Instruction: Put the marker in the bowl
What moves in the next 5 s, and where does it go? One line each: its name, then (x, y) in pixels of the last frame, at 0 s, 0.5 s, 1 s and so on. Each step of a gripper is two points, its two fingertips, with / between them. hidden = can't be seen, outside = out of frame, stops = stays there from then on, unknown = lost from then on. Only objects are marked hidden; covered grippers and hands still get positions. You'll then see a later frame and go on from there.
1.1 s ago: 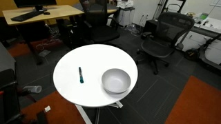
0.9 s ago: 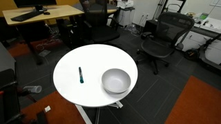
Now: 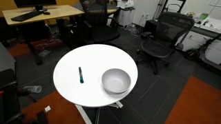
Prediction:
gripper: outside outside (44, 24)/(26, 23) (58, 40)/(39, 39) (70, 50)/(54, 50) (71, 51)/(55, 52) (75, 55)/(58, 56) (80, 61)/(64, 62) (84, 65)/(69, 67) (86, 69)/(72, 71) (89, 71)/(75, 73)

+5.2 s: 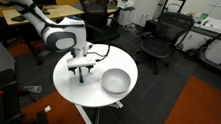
teal marker: (81, 75) (82, 75) (84, 73) (86, 69) (94, 59) (104, 57) (113, 61) (117, 67) (117, 73) (116, 79) (116, 85)
gripper: (89, 72)/(76, 74) (86, 73)/(79, 74) (85, 73)/(82, 74) (88, 68)/(86, 68) (96, 57)/(93, 57) (107, 56)/(104, 55) (116, 61)/(114, 60) (119, 68)/(117, 66) (119, 76)/(117, 73) (122, 78)/(114, 71) (124, 74)/(113, 65)

